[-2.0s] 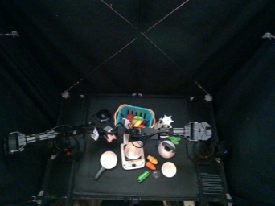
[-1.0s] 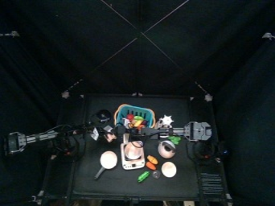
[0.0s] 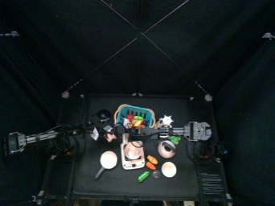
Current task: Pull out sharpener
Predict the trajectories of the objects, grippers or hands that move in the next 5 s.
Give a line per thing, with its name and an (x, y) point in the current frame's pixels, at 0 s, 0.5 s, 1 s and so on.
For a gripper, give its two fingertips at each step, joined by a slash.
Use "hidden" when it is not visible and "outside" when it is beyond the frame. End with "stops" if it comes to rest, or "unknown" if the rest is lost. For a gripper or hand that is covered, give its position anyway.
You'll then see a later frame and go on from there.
robot's left gripper: (108, 132)/(108, 132) (108, 132)/(108, 132) (108, 132)/(108, 132) (108, 132)/(108, 132) (108, 132)/(108, 132) (108, 132)/(108, 132) (107, 131)/(107, 132) (105, 131)/(106, 131) (105, 131)/(107, 138) (104, 127)/(106, 137) (106, 130)/(106, 140)

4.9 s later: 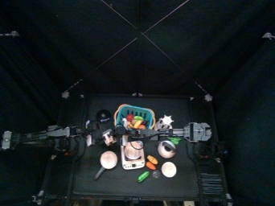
robot's left gripper: (105, 131)/(105, 141) (107, 130)/(108, 140) (105, 127)/(108, 134) (104, 130)/(107, 135) stops

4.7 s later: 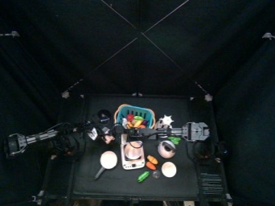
robot's right gripper: (109, 137)/(110, 133) (108, 136)/(109, 133) (108, 136)/(109, 133) (108, 136)/(108, 133) (108, 137)/(108, 134) (108, 140)/(108, 136) (109, 140)/(109, 137) stops

